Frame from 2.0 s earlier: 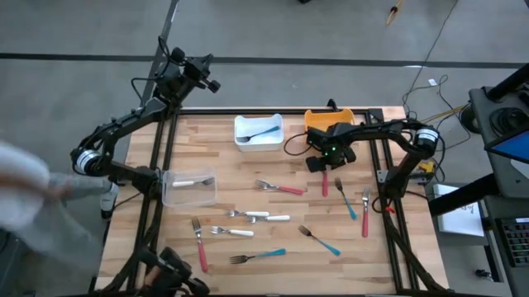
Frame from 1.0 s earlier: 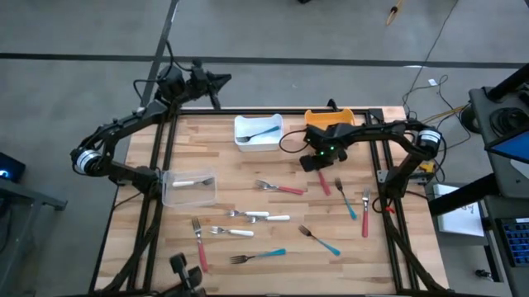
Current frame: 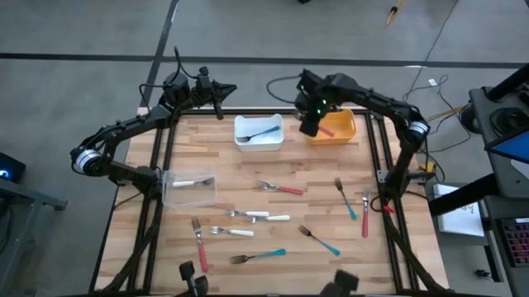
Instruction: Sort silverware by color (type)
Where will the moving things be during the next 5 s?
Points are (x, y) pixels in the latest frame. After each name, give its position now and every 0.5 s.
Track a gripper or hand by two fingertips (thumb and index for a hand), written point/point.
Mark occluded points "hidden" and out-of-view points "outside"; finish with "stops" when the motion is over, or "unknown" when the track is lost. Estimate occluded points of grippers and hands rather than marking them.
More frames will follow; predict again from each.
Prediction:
red-handled fork: (315, 125) (322, 100) (335, 111) (333, 115) (331, 119) (331, 121) (329, 130) (329, 130) (329, 130) (329, 130) hidden
hand on the right: outside (388, 271)/(392, 260) (395, 269)/(398, 257) (389, 272)/(392, 261) (383, 276)/(385, 264) (379, 277)/(381, 264) (377, 275)/(379, 262) outside outside outside outside
robot's left gripper: (236, 87)/(236, 87) (238, 100)/(238, 100) (238, 97)/(238, 97) (237, 96)/(237, 96) (237, 96)/(237, 96) (237, 97)/(237, 97) (238, 98)/(238, 98) (239, 100)/(239, 100) (256, 131)/(256, 131) (259, 186)/(259, 186) (245, 204)/(245, 204)
robot's right gripper: (307, 121)/(307, 121) (318, 101)/(318, 101) (329, 111)/(329, 111) (322, 120)/(322, 119) (322, 122)/(321, 122) (320, 123)/(320, 122) (320, 122)/(319, 120) (317, 119)/(317, 117) (309, 128)/(309, 128) (302, 135)/(302, 134) (295, 126)/(295, 125)

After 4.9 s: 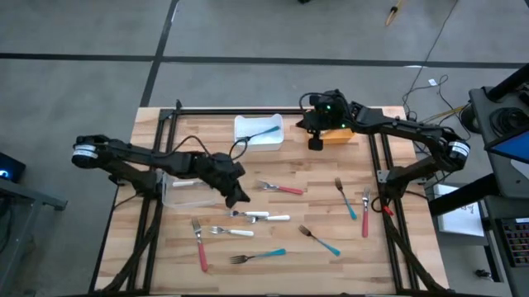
robot's left gripper: (249, 201)/(249, 201) (238, 210)/(238, 210) (231, 213)/(231, 214) (209, 220)/(209, 220) (207, 231)/(207, 231) (215, 226)/(215, 226) (226, 216)/(226, 216) (228, 217)/(228, 217) (224, 203)/(224, 203) (213, 194)/(213, 194) (208, 183)/(208, 183)
robot's right gripper: (296, 126)/(296, 125) (294, 130)/(295, 130) (294, 131)/(294, 130) (294, 131)/(294, 130) (293, 135)/(293, 134) (286, 160)/(286, 160) (290, 185)/(290, 184) (291, 200)/(291, 200) (287, 196)/(287, 196) (279, 194)/(280, 194) (274, 178)/(274, 178)

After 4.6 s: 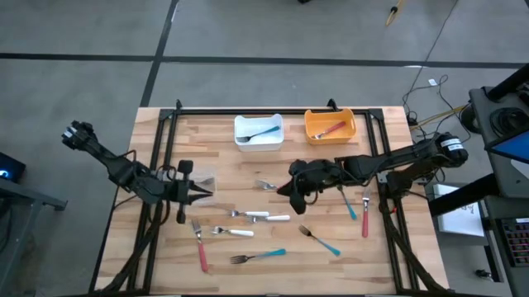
robot's left gripper: (212, 193)/(212, 193) (207, 183)/(207, 183) (208, 182)/(208, 182) (207, 178)/(207, 178) (205, 163)/(205, 163) (204, 161)/(204, 161) (203, 161)/(203, 161) stops
robot's right gripper: (277, 191)/(277, 190) (274, 178)/(274, 178) (278, 182)/(278, 182) (318, 188)/(318, 188) (336, 192)/(336, 192) (339, 189)/(339, 188) (338, 188)/(342, 186) (337, 187)/(344, 184) (336, 193)/(345, 190) stops

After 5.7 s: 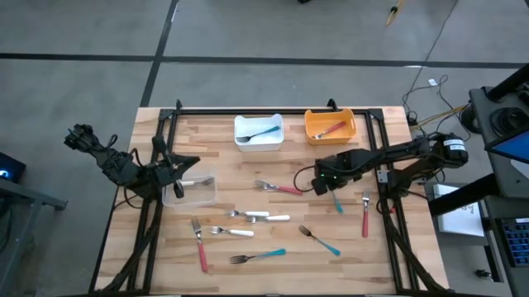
teal-handled fork: (332, 192) (316, 176) hidden (288, 99) (292, 89) (295, 79) (299, 80) (302, 86) (281, 102) (264, 119) (260, 128)
hand on the right: outside outside outside outside outside outside outside outside outside (289, 291)/(285, 280) (281, 293)/(273, 281)
robot's left gripper: (200, 158)/(200, 158) (201, 161)/(201, 161) (204, 158)/(204, 158) (207, 136)/(207, 136) (209, 115)/(209, 115) (205, 97)/(205, 97) (199, 87)/(199, 87) (193, 78)/(193, 78) (195, 78)/(195, 78) (197, 81)/(197, 81) (198, 83)/(198, 83)
robot's right gripper: (329, 186)/(329, 186) (307, 164)/(307, 164) (286, 127)/(286, 127) (288, 92)/(288, 92) (286, 87)/(286, 87) (293, 75)/(293, 75) (302, 89)/(302, 89) (294, 90)/(294, 90) (265, 101)/(265, 100) (250, 124)/(250, 124) (255, 130)/(255, 130)

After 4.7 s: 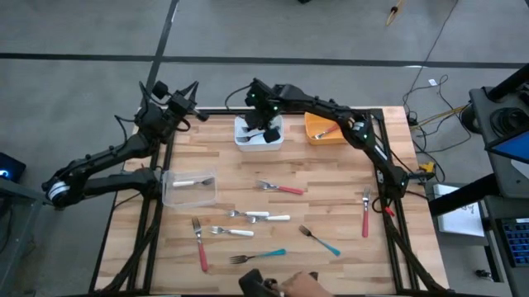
red-handled fork: (279, 187) (279, 187) (279, 187) (279, 187) (279, 187) (279, 187) (279, 187) (279, 187) (279, 186) (279, 186) (288, 168)
robot's left gripper: (198, 83)/(198, 83) (198, 84)/(198, 84) (199, 84)/(199, 84) (216, 107)/(216, 107) (229, 135)/(229, 135) (230, 138)/(230, 138) (231, 139)/(231, 139) (231, 139)/(231, 139) (231, 137)/(231, 137) stops
robot's right gripper: (253, 128)/(253, 128) (255, 132)/(255, 131) (257, 128)/(257, 123) (268, 150)/(267, 148) (268, 177)/(268, 174) (276, 184)/(276, 181) (278, 188)/(279, 180) (278, 189)/(279, 181) (276, 190)/(276, 184) (275, 187)/(275, 186) (282, 169)/(282, 168)

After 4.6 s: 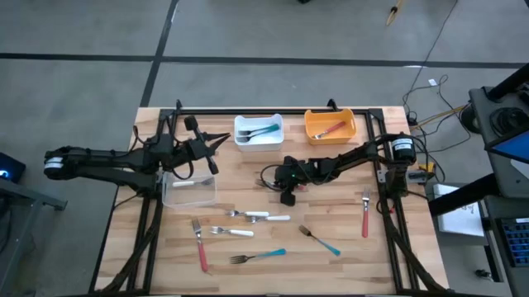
red-handled fork: (279, 186) (290, 164) (300, 142) (310, 120) (317, 121) (325, 123) (331, 125) (331, 125) (331, 128) stops
robot's left gripper: (230, 134)/(230, 134) (230, 134)/(230, 134) (230, 134)/(230, 134) (230, 134)/(230, 134) (230, 135)/(230, 135) (230, 135)/(230, 135) (230, 134)/(230, 134) (230, 135)/(230, 135) (230, 135)/(230, 135) (231, 138)/(231, 138) (230, 147)/(230, 147)
robot's right gripper: (275, 186)/(275, 185) (285, 162)/(285, 161) (293, 141)/(294, 140) (305, 121)/(305, 120) (318, 118)/(318, 117) (322, 123)/(323, 122) (323, 123)/(323, 123) (323, 123)/(324, 122) (324, 123)/(325, 121) (324, 121)/(326, 118) (315, 123)/(316, 120)

